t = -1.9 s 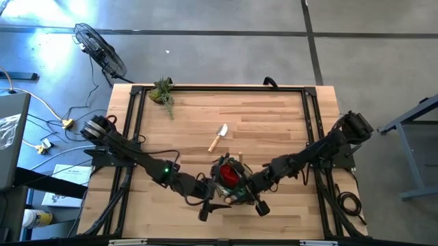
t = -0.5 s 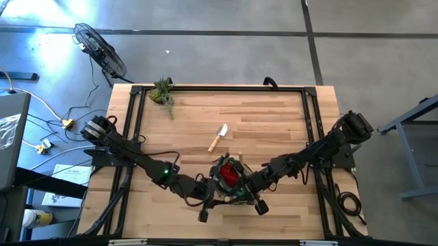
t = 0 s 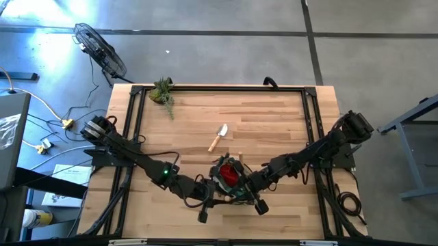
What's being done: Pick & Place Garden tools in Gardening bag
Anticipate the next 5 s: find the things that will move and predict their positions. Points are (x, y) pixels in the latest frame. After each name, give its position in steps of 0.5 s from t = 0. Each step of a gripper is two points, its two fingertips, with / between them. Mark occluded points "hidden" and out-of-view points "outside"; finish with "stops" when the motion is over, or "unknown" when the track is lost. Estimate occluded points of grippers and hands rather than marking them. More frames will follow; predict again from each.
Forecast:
small wooden-handled garden tool: (231, 197) (230, 197) (229, 195) (225, 198) (215, 201) (209, 198) (213, 194) (215, 190) stops
robot's left gripper: (235, 195)/(234, 199) (235, 195)/(234, 199) (235, 195)/(234, 198) (230, 200)/(230, 203) (215, 203)/(214, 207) (210, 191)/(210, 195) (215, 186)/(216, 190) (217, 187)/(218, 190) (219, 184)/(219, 187) stops
robot's right gripper: (228, 203)/(226, 200) (227, 202)/(225, 198) (229, 206)/(224, 196) (230, 206)/(226, 192) (237, 217)/(231, 203) stops

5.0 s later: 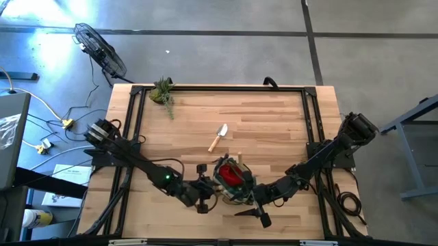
robot's left gripper: (221, 186)/(221, 189) (221, 184)/(221, 189) (221, 181)/(221, 189) (221, 177)/(222, 185) (219, 171)/(220, 180) (213, 162)/(215, 171) (205, 149)/(208, 157) (210, 136)/(213, 143) (193, 132)/(196, 137) (189, 116)/(193, 119) (195, 128)/(197, 133)
robot's right gripper: (235, 215)/(230, 202) (235, 215)/(230, 202) (235, 215)/(230, 202) (235, 215)/(230, 202) (235, 215)/(230, 202) (237, 218)/(231, 205) (235, 220)/(231, 208) (236, 228)/(230, 216) (243, 237)/(237, 225) stops

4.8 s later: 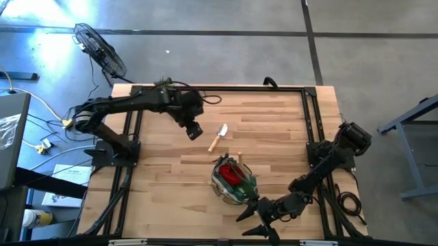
robot's left gripper: (195, 126)/(198, 131) (196, 131)/(198, 137) (207, 145)/(209, 151) (203, 140)/(207, 145) (206, 147)/(209, 152) (209, 141)/(212, 147) (210, 143)/(213, 148) (212, 145)/(215, 150) (213, 144)/(216, 149) (213, 145)/(214, 147) (210, 134)/(211, 136)
robot's right gripper: (243, 235)/(237, 223) (246, 239)/(240, 227) (248, 242)/(242, 229) outside/(251, 238) (254, 235)/(244, 222) (249, 232)/(240, 219) (249, 232)/(240, 219) (247, 231)/(239, 218) (247, 230)/(239, 218) (245, 228)/(237, 215) (250, 234)/(242, 221)

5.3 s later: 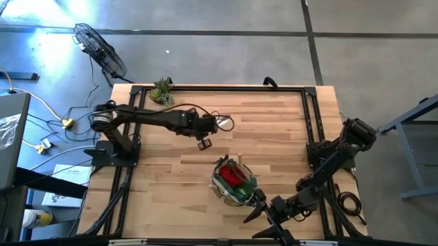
wooden-handled garden trowel: (215, 126) (212, 133) (213, 157) (220, 173) (226, 176) (231, 178) (235, 180) (235, 179) (236, 178) (235, 178) (231, 180)
robot's left gripper: (203, 128)/(205, 130) (202, 134)/(203, 137) (198, 163)/(197, 166) (208, 188)/(207, 191) (222, 187)/(221, 190) (227, 189)/(227, 192) (227, 195)/(227, 198) (227, 194)/(227, 197) (227, 193)/(227, 196) (227, 191)/(227, 197) (225, 190)/(224, 196)
robot's right gripper: (253, 237)/(245, 224) (257, 244)/(249, 229) (253, 239)/(250, 225) (239, 218)/(241, 212) (231, 198)/(231, 197) (229, 195)/(228, 195) (228, 189)/(227, 189) (227, 184)/(226, 182) (228, 181)/(228, 180) (229, 179)/(228, 178) (228, 184)/(228, 182)

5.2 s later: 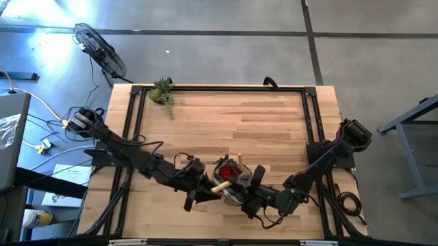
wooden-handled garden trowel: (229, 182) (230, 182) (231, 183) (235, 192) (245, 215) (252, 232) (245, 241) (234, 240) (230, 221) (234, 211) (240, 194)
small wooden-handled garden tool: hidden hidden hidden (214, 189) (214, 189) (214, 189) (214, 189) (214, 189) (214, 189) (219, 190) (224, 191)
robot's left gripper: (223, 190)/(222, 196) (224, 192)/(222, 198) (222, 199)/(219, 206) (207, 223)/(201, 230) (206, 218)/(200, 226) (186, 183)/(185, 191) (183, 174)/(182, 182) (183, 177)/(182, 185) stops
robot's right gripper: (227, 184)/(227, 182) (227, 182)/(227, 180) (227, 183)/(227, 180) (227, 184)/(227, 182) (240, 219)/(240, 215) (249, 240)/(247, 236) outside/(240, 244) outside/(232, 243) (229, 225)/(228, 222) (234, 215)/(233, 212) (238, 195)/(239, 192)

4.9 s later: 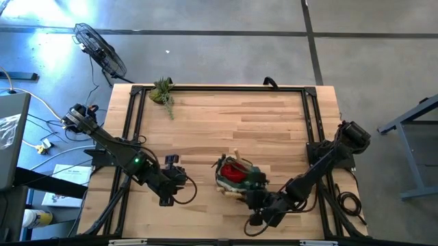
wooden-handled garden trowel: (239, 196) (244, 187) (247, 191) (247, 194) (243, 196) (239, 197) (239, 193) (241, 189) (245, 185) stops
robot's left gripper: (185, 179)/(184, 187) (185, 179)/(184, 187) (186, 180)/(186, 188) (180, 185)/(179, 193) (175, 193)/(174, 202) stops
robot's right gripper: (238, 198)/(238, 195) (242, 184)/(243, 181) (241, 185)/(243, 183) (243, 194)/(245, 192) (236, 196)/(238, 194) (234, 191)/(236, 189) (235, 189)/(238, 187) (235, 187)/(237, 185) (243, 181)/(245, 179) (244, 184)/(245, 181) (245, 186)/(246, 184)

